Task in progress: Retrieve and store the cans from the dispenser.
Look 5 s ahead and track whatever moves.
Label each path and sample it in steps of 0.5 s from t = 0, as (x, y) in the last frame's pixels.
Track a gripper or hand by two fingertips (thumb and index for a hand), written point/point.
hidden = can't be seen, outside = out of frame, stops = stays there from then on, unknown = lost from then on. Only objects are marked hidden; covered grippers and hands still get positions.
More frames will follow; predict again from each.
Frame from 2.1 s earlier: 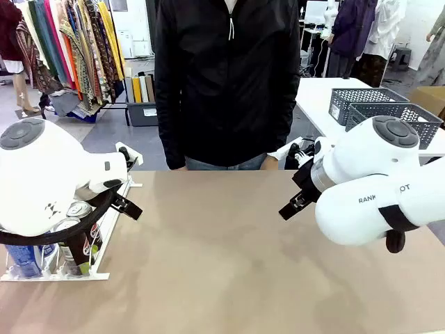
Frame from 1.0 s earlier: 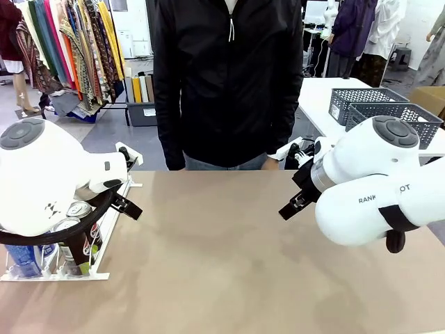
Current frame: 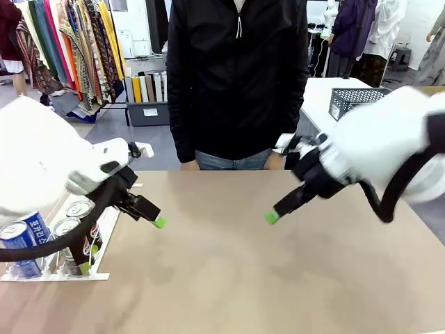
gray perforated plastic basket: (394, 126) (394, 126) (394, 126) (394, 126) (382, 128) (375, 144) (354, 197) (357, 211) stops
hand on the left: (200, 176)/(195, 186) (260, 168)/(257, 178) (359, 121)/(362, 129) (382, 120)/(395, 126) (369, 120)/(381, 127) (340, 131)/(351, 140) (302, 154)/(304, 175) (297, 163)/(297, 187) (258, 169)/(256, 188) (219, 175)/(215, 189) (188, 180)/(183, 190)
hand on the right: (265, 168)/(270, 179) (283, 161)/(284, 168) (352, 99)/(362, 105) (362, 106)/(375, 102) (344, 106)/(353, 102) (351, 119)/(364, 111) (357, 159)/(372, 156) (358, 174)/(373, 171) (324, 173)/(336, 174) (291, 171)/(298, 178) (264, 170)/(268, 180)
robot's left gripper: (160, 225)/(139, 216) (90, 168)/(93, 181) outside outside outside outside outside outside (36, 186)/(4, 177) (40, 196)/(12, 187) (79, 236)/(47, 229)
robot's right gripper: (288, 211)/(269, 220) (346, 153)/(358, 133) outside outside stops

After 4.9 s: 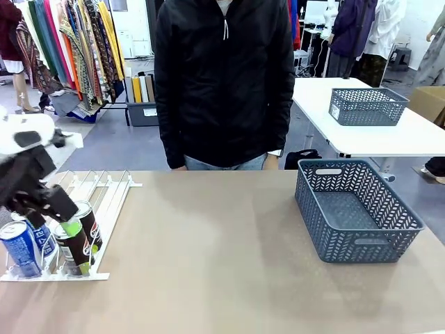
black Pepsi can: (74, 246) (74, 246) (74, 246) (74, 246) (73, 246) (72, 246) (44, 216) (28, 177) (43, 179) (127, 181) (219, 204)
black Pepsi can: (85, 228) (85, 228) (85, 228) (85, 228) (85, 228) (85, 228) (83, 235) (74, 247) stops
hand on the left: (188, 180)/(183, 190) (188, 181)/(183, 191) (188, 183)/(183, 192) (187, 178)/(182, 188) (192, 179)/(187, 188) (197, 182)/(192, 191) (201, 180)/(196, 190) (227, 178)/(222, 188) (225, 176)/(220, 186) (220, 177)/(215, 187) outside
hand on the right: (264, 170)/(268, 180) (266, 170)/(270, 180) (268, 169)/(271, 179) (269, 166)/(273, 175) (271, 165)/(274, 173) (275, 163)/(277, 169) (280, 168)/(284, 177) (305, 171)/(308, 180) (307, 172)/(310, 181) (295, 171)/(299, 181) (287, 171)/(291, 181)
robot's left gripper: (73, 232)/(43, 224) (80, 232)/(40, 228) (87, 232)/(49, 229) (89, 237)/(52, 234) (83, 238)/(59, 235) (83, 237)/(59, 235) (57, 205)/(29, 203) (27, 161)/outside (28, 166)/outside (152, 163)/(126, 157) (236, 204)/(214, 195)

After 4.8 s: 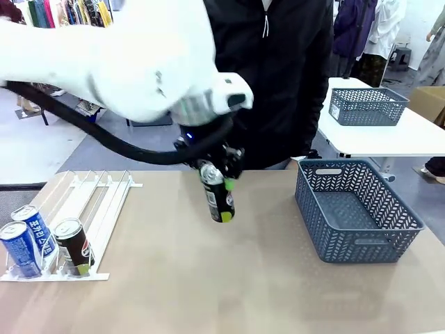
black Pepsi can: (218, 193) (221, 222) (220, 233) (220, 234) (220, 236) (220, 237) (220, 237) (243, 227) (334, 186) (359, 203) (359, 203)
hand on the left: outside outside outside outside outside (225, 170)/(220, 180) (238, 184)/(236, 196) (253, 209)/(255, 216) (327, 167)/(345, 162) (372, 184)/(385, 195) (327, 146)/(324, 159)
hand on the right: (286, 170)/(291, 180) (287, 171)/(291, 181) (290, 172)/(294, 182) (290, 172)/(294, 182) (290, 172)/(295, 182) (290, 172)/(295, 181) (290, 171)/(294, 181) (291, 169)/(295, 179) outside outside (305, 168)/(308, 178)
robot's left gripper: (227, 185)/(204, 177) (234, 217)/(213, 207) (232, 230)/(212, 219) (232, 232)/(208, 219) (234, 226)/(204, 211) (208, 149)/(173, 149) (8, 121)/outside outside outside outside outside

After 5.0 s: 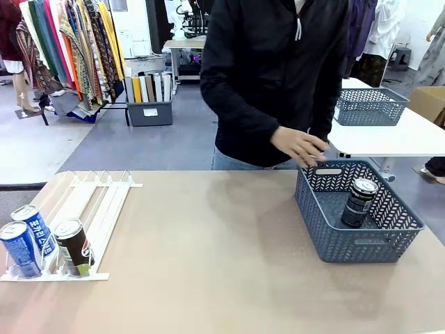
black Pepsi can: (74, 247) (74, 247) (74, 247) (74, 247) (74, 247) (74, 247) (74, 247) (74, 247) (74, 246) (42, 212) (23, 195)
hand on the left: (327, 146)/(324, 159) (234, 159)/(232, 168) (191, 173)/(186, 184) (190, 175)/(185, 185) (188, 176)/(183, 186) (202, 177)/(197, 187) (209, 179)/(204, 188) stops
hand on the right: (305, 168)/(308, 178) (281, 168)/(285, 178) (269, 165)/(273, 173) (270, 165)/(274, 173) (271, 166)/(275, 174) (280, 167)/(284, 177) (286, 169)/(290, 179) (290, 170)/(294, 180) stops
robot's left gripper: outside (35, 216)/(2, 224) (78, 215)/(42, 214) (77, 210)/(39, 211) (84, 226)/(46, 226) (93, 240)/(56, 240) (95, 242)/(58, 242) (87, 244)/(62, 243) (85, 243)/(61, 242) (56, 197)/(27, 197) (24, 187)/outside

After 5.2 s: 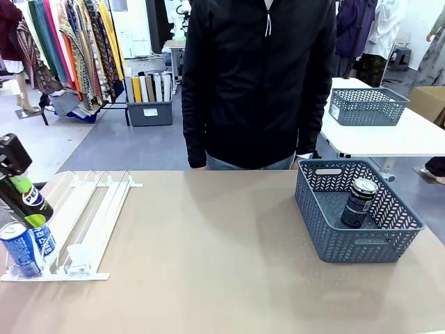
black Pepsi can: (22, 198) (62, 179) (202, 168) (210, 188) (218, 208) (218, 218) (219, 223) stops
hand on the left: (207, 180)/(202, 190) (207, 180)/(202, 190) outside outside outside outside outside (200, 174)/(195, 184) (205, 178)/(201, 189) (214, 185)/(211, 197) (223, 192)/(222, 206)
robot's left gripper: (25, 189)/outside (75, 177)/(47, 173) (212, 169)/(191, 160) (231, 202)/(212, 194) (233, 209)/(213, 200) (226, 219)/(208, 212) (229, 223)/(207, 214) (233, 198)/(204, 190) (226, 170)/(199, 167) (226, 170)/(199, 167) (219, 152)/(195, 154)

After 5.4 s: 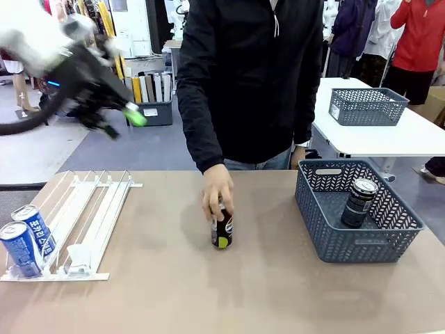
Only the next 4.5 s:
gray perforated plastic basket: (357, 211) (357, 211) (357, 211) (357, 211) (357, 211) (357, 211) (357, 211) (366, 197) (389, 158) (390, 133)
black Pepsi can: (359, 203) (359, 203) (359, 203) (359, 203) (359, 203) (359, 203) (359, 203) (367, 188) (392, 150) (388, 127)
black Pepsi can: (222, 223) (325, 158) (334, 197) (334, 197) (334, 197) (334, 197) (334, 197) (343, 184) (375, 151) (379, 130)
hand on the left: (230, 197)/(230, 212) (323, 138)/(334, 134) (341, 177)/(354, 186) (282, 139)/(280, 148) (196, 177)/(191, 187) (243, 172)/(238, 187) (290, 168)/(285, 187) (321, 161)/(322, 181) (368, 141)/(378, 155) (389, 122)/(400, 131)
hand on the right: (291, 164)/(294, 172) (291, 164)/(293, 172) (290, 165)/(293, 173) (286, 166)/(290, 174) (271, 167)/(275, 176) (317, 168)/(324, 176) (363, 169)/(373, 177) (377, 159)/(388, 162) (377, 129)/(387, 125) (365, 112)/(370, 106)
robot's left gripper: (137, 123)/(117, 137) outside/(6, 131) outside/(3, 139) outside/(3, 137) outside/(3, 140) outside outside outside (8, 209)/outside (20, 226)/outside

